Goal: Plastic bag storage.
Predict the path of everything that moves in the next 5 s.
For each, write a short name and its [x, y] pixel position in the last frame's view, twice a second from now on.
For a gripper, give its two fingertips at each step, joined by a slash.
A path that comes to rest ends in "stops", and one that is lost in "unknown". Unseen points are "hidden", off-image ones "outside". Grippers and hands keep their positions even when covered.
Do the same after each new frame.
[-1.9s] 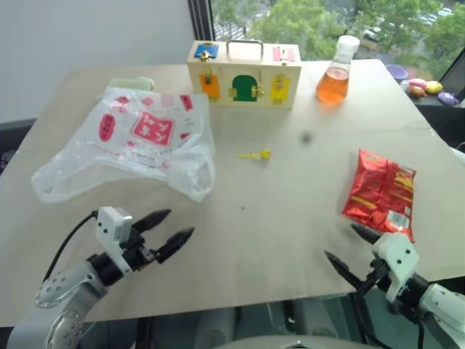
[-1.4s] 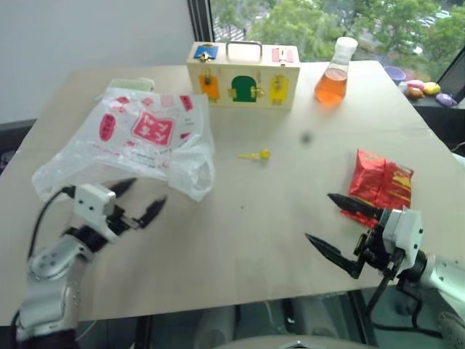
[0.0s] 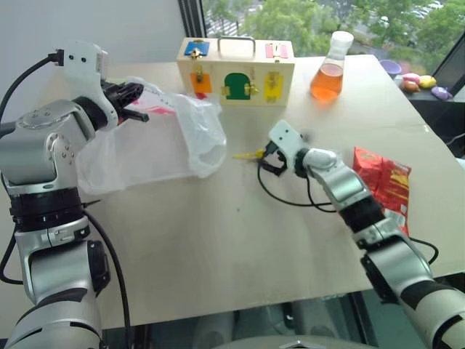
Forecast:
white plastic bag with red print: [145, 137] [139, 138] [171, 135] [201, 147] [222, 149] [278, 147] [279, 139] [267, 139] [257, 143] [252, 145] [251, 147]
yellow lollipop: [255, 155] [251, 153] [232, 167] [252, 149] [215, 147] hidden hidden [258, 140] stops
left gripper: [141, 85]/[144, 88] [116, 84]/[118, 87] [187, 79]/[190, 84] [205, 104]/[207, 108] [214, 103]/[216, 107] [223, 105]/[225, 109] [222, 93]/[224, 97] [235, 99]/[238, 102] [243, 108]/[245, 112] [242, 109]/[244, 113] [237, 109]/[238, 112]
right gripper: [258, 161]/[267, 146] [254, 157]/[259, 152] [237, 173]/[243, 161] [257, 154]/[262, 147] [229, 155]/[244, 139] [286, 194]/[309, 164] [277, 189]/[290, 158] [264, 200]/[273, 161] [322, 225]/[344, 189] [369, 231]/[394, 203] [379, 227]/[390, 202]

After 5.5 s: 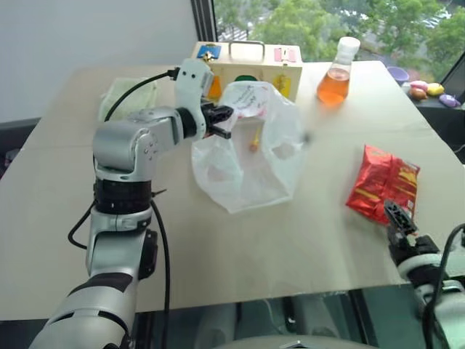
white plastic bag with red print: [250, 149] [247, 150] [249, 153] [246, 147] [245, 148] [244, 153] [243, 152] [239, 148] [236, 146] [234, 146] [231, 147]
red snack packet: [385, 188] [384, 188] [386, 175] [398, 179] [353, 164] [294, 144] [264, 133] [244, 133] [235, 138] stops
left gripper: [232, 108]/[233, 111] [226, 107]/[228, 111] [222, 105]/[223, 108] [225, 100]/[226, 104] [224, 102]/[226, 105] [223, 105]/[225, 108] [222, 121]/[223, 124] [236, 103]/[238, 106] [239, 98]/[242, 101] [236, 96]/[238, 99] [232, 94]/[235, 97]
right gripper: [388, 224]/[385, 201] [378, 218]/[382, 195] [381, 200]/[384, 189] [402, 189]/[406, 184] [361, 165]/[364, 160] [304, 137]/[305, 132] [283, 127]/[284, 123] [248, 135]/[258, 131] [248, 154]/[264, 144] [266, 159]/[282, 144] [283, 165]/[299, 145]

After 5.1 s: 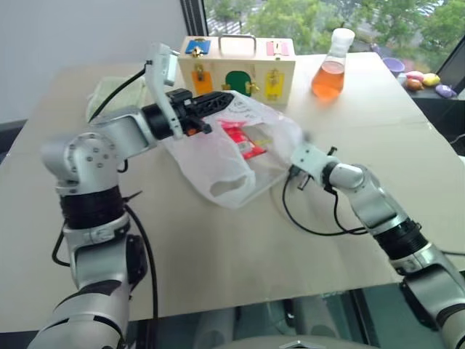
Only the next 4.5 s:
white plastic bag with red print: [231, 147] [221, 133] [215, 116] [217, 89] [234, 111] [249, 147] [262, 177] [258, 182] stops
yellow lollipop: [260, 143] [250, 149] [243, 152] hidden hidden hidden hidden hidden hidden hidden
red snack packet: [234, 141] [219, 144] [211, 141] [209, 129] [221, 121] [237, 143] [251, 160] stops
left gripper: [232, 94]/[235, 97] [205, 165]/[209, 177] [187, 167]/[194, 179] [179, 106]/[182, 109] [160, 85]/[164, 89] [188, 142]/[192, 146] [208, 189]/[213, 191] [158, 198]/[181, 210] [133, 208]/[155, 222] [124, 230]/[141, 247]
right gripper: [287, 166]/[303, 145] [271, 142]/[286, 135] [270, 117]/[282, 115] [286, 79]/[289, 77] [314, 85]/[320, 82] [327, 147]/[336, 144] [339, 198]/[350, 196] [355, 232]/[381, 210] [365, 243]/[391, 219] [366, 244]/[390, 221]

